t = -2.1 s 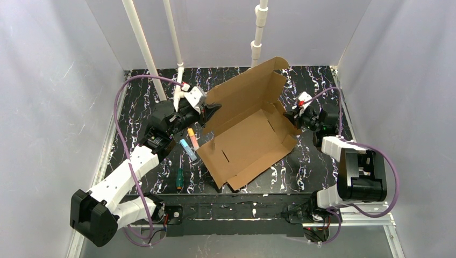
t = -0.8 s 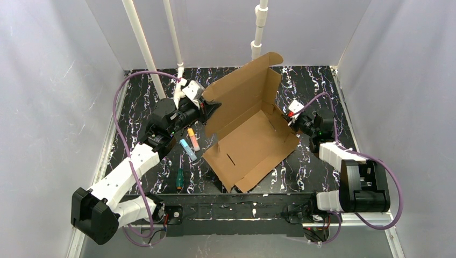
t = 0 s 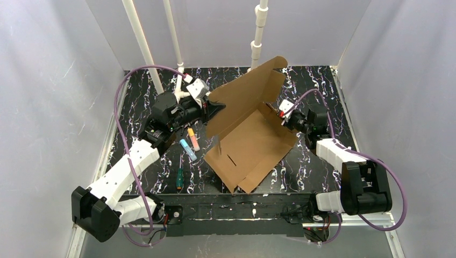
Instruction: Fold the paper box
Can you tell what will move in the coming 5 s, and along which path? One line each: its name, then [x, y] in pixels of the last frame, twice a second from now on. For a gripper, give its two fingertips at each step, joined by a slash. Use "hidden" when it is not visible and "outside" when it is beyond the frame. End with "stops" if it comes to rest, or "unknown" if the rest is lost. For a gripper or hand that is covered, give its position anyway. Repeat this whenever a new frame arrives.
brown cardboard box: [249, 127] [247, 115] [245, 124] [246, 132] [248, 141] [249, 149] [249, 157] [248, 163] [248, 164] [249, 162] [249, 155]
robot's left gripper: [225, 104]/[225, 104] [236, 92]/[236, 92] [241, 102]/[241, 102] [243, 120]/[243, 120] [242, 127]/[242, 127] [240, 131]/[240, 131] [239, 133]/[239, 133] [239, 134]/[239, 134] [239, 133]/[239, 133] [238, 131]/[238, 131] [237, 127]/[237, 127]
robot's right gripper: [277, 113]/[277, 113] [275, 92]/[275, 92] [274, 102]/[274, 102] [274, 110]/[275, 109] [268, 125]/[274, 117] [278, 136]/[282, 122] [289, 145]/[290, 132] [301, 130]/[308, 122] [294, 140]/[300, 139] [281, 147]/[285, 146] [281, 147]/[283, 147]

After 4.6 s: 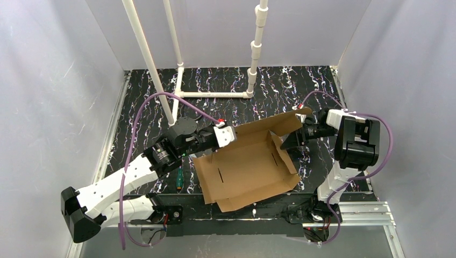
brown cardboard box: [249, 161] [249, 154] [250, 148] [251, 145] [251, 137] [248, 122] [248, 108] [249, 108] [250, 106] [249, 99] [249, 100]
robot's left gripper: [238, 131]/[238, 131] [237, 127]/[237, 127] [235, 122]/[235, 122] [234, 121]/[234, 121] [233, 120]/[233, 120] [224, 110]/[224, 110] [219, 97]/[219, 97] [224, 85]/[224, 85] [229, 87]/[229, 87] [228, 83]/[228, 83] [232, 70]/[232, 70]
robot's right gripper: [281, 147]/[285, 146] [281, 147]/[283, 147] [288, 135]/[298, 128] [280, 138]/[290, 125] [282, 125]/[282, 125] [279, 118]/[279, 118] [276, 110]/[276, 110] [277, 105]/[277, 105] [280, 111]/[280, 111] [285, 108]/[285, 108] [281, 99]/[281, 99]

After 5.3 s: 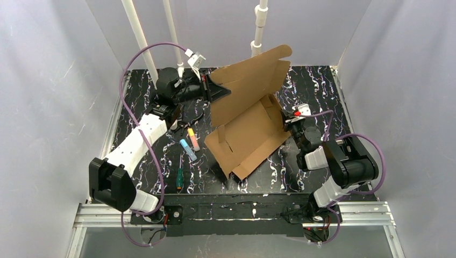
brown cardboard box: [248, 110] [252, 112] [254, 114] [254, 113] [254, 114] [255, 113] [259, 99] [258, 91] [255, 90] [251, 91] [247, 91]
robot's left gripper: [230, 91]/[230, 91] [230, 90]/[230, 90] [229, 89]/[229, 89] [228, 88]/[228, 88] [228, 88]/[228, 88] [229, 88]/[229, 88] [231, 76]/[231, 76] [234, 78]/[234, 78] [230, 79]/[230, 79] stops
robot's right gripper: [282, 109]/[282, 109] [278, 102]/[281, 100] [272, 98]/[278, 93] [288, 104]/[298, 93] [291, 115]/[301, 104] [294, 112]/[295, 112] [301, 101]/[301, 101] [298, 100]/[298, 100] [288, 102]/[288, 102] [281, 99]/[281, 99] [277, 102]/[283, 97]

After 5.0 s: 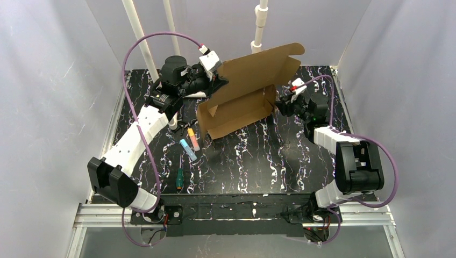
brown cardboard box: [247, 91] [244, 93] [244, 94] [245, 93] [246, 90] [246, 89] [247, 90] [245, 91] [248, 111] [252, 137] [255, 153]
robot's left gripper: [227, 79]/[227, 79] [226, 81]/[226, 81] [227, 83]/[227, 83] [228, 84]/[228, 84] [230, 86]/[230, 86] [229, 85]/[229, 85] [228, 84]/[228, 84] [224, 84]/[224, 84] [221, 112]/[229, 116] [212, 137]/[223, 139] [193, 144]/[209, 143]
robot's right gripper: [275, 101]/[281, 97] [287, 101]/[296, 94] [277, 99]/[284, 94] [267, 98]/[273, 92] [260, 100]/[267, 91] [261, 100]/[268, 91] [262, 95]/[264, 93] [269, 96]/[269, 95] [283, 125]/[283, 125] [290, 149]/[294, 145] [298, 154]/[298, 154]

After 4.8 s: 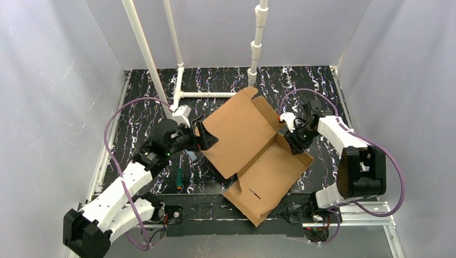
brown cardboard box: [255, 153] [254, 152] [258, 147] [261, 143] [261, 143] [261, 143] [263, 144] [261, 143] [255, 142] [252, 141] [252, 139]
robot's left gripper: [204, 138]/[217, 139] [191, 152]/[206, 150] [199, 170]/[211, 167] [211, 172]/[221, 170] [219, 178]/[228, 177] [227, 173]/[228, 173] [230, 166]/[230, 166] [224, 165]/[224, 165] [219, 164]/[228, 163] [213, 179]/[223, 176] [222, 179]/[234, 173]
robot's right gripper: [292, 154]/[297, 148] [299, 148]/[299, 148] [297, 144]/[298, 144] [301, 142]/[314, 134] [282, 178]/[277, 158] [275, 190]/[269, 180] [267, 185]/[265, 182] [268, 183]/[265, 178] [265, 183]/[264, 182] [257, 177]/[257, 176] [252, 173]/[252, 173]

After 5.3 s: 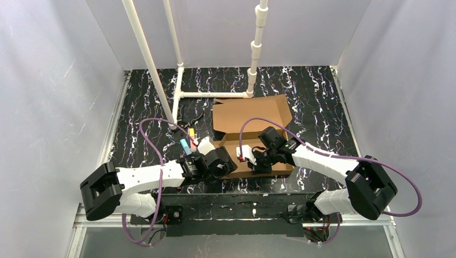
robot's left gripper: [224, 173]/[236, 167] [231, 168]/[241, 165] [234, 167]/[242, 164] [212, 141]/[222, 139] [223, 143]/[229, 142] [229, 141]/[236, 140] [199, 159]/[208, 157] [206, 165]/[207, 165] [214, 161]/[214, 161] [231, 157]/[231, 157] [230, 161]/[235, 160]

